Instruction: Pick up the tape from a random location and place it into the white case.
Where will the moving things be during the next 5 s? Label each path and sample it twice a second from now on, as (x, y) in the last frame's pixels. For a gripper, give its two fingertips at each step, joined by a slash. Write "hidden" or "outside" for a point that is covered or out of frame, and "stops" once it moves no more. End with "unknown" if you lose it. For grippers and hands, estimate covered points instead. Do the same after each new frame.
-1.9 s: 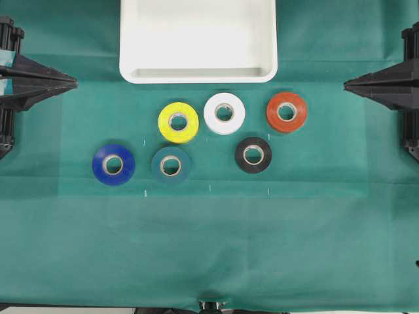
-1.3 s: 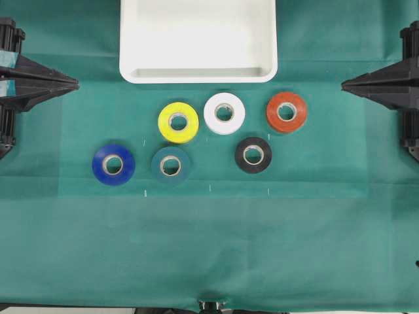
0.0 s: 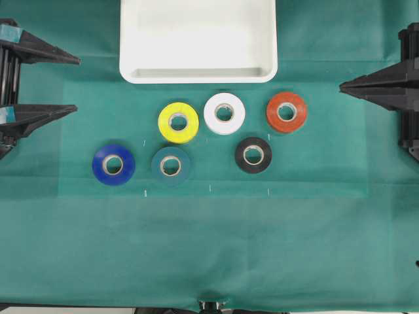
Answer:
robot's left gripper: (80, 57)/(75, 117) (85, 58)/(80, 117) (151, 51)/(150, 110) (254, 48)/(255, 109) (285, 52)/(287, 113) (278, 72)/(279, 128) (270, 85)/(269, 138) (269, 85)/(268, 138) (272, 91)/(265, 144) (274, 92)/(266, 145) (273, 102)/(266, 150)

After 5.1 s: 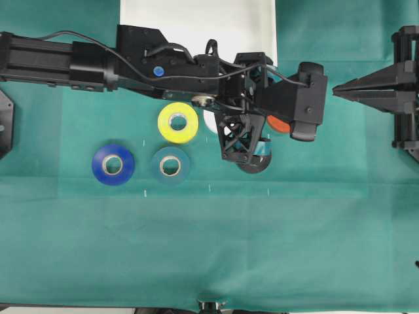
black tape roll: (253, 155) (253, 155) (253, 155) (253, 155) (252, 156) (251, 158) (248, 156) (258, 150) (262, 149) (268, 148) (268, 148)
robot's left gripper: (274, 102)/(267, 150) (267, 110)/(261, 154) (262, 121)/(255, 163) (259, 121)/(253, 162) (256, 142)/(254, 152) (254, 143)/(253, 152) (251, 143)/(250, 151) (262, 133)/(260, 143) (266, 130)/(264, 141) (273, 127)/(270, 139) (273, 127)/(270, 139)

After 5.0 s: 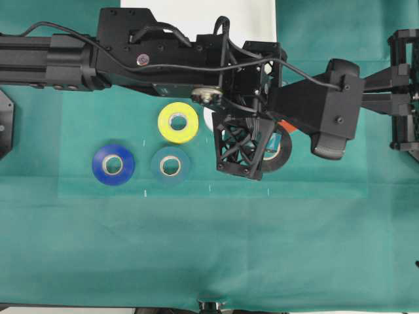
black tape roll: (268, 148) (269, 140) (269, 97) (260, 39) (238, 25) (220, 17) (209, 19) (197, 22) (191, 29) (191, 35) (190, 34)
robot's left gripper: (273, 127)/(270, 138) (272, 128)/(270, 139) (275, 76)/(274, 88) (264, 6)/(265, 17) (255, 1)/(256, 12) outside/(209, 7) (191, 2)/(193, 13) (193, 2)/(195, 12) (188, 15)/(190, 25) (188, 21)/(190, 29) (185, 18)/(187, 26)

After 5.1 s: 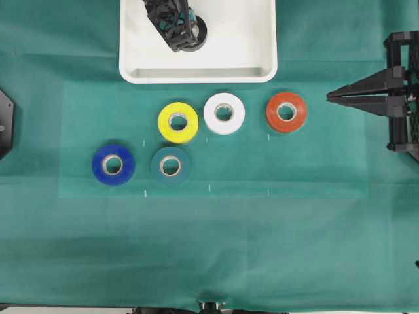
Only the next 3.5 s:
robot's left gripper: (186, 19)/(188, 27) (184, 15)/(190, 31) (181, 4)/(194, 40) outside/(194, 35) outside/(190, 40) outside/(186, 30) outside/(184, 32) outside/(185, 37)

